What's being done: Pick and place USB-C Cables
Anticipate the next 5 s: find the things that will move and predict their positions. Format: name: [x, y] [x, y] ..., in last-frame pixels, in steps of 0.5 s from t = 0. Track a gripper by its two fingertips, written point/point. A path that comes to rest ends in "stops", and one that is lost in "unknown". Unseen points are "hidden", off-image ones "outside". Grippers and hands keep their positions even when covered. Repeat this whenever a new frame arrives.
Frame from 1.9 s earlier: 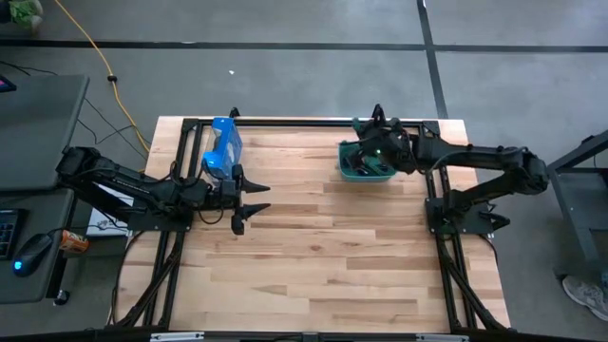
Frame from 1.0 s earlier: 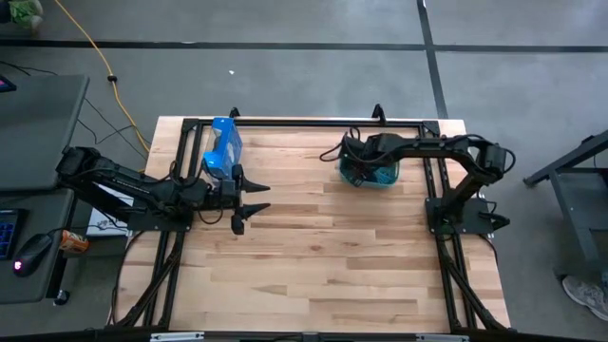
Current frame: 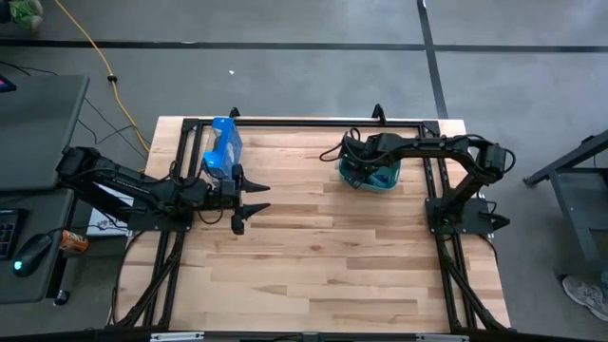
robot's left gripper: [270, 189]/[271, 203] [270, 189]/[271, 203] [269, 185]/[271, 199] [262, 182]/[264, 190] [238, 178]/[238, 178] [239, 190]/[239, 190] stops
robot's right gripper: [361, 170]/[364, 166] [365, 168]/[371, 160] [354, 177]/[357, 168] [355, 177]/[358, 167] [355, 175]/[358, 166] [356, 176]/[358, 166] [359, 181]/[362, 173] [374, 180]/[374, 179] [377, 193]/[377, 193] [385, 189]/[385, 189] [382, 194]/[382, 194]

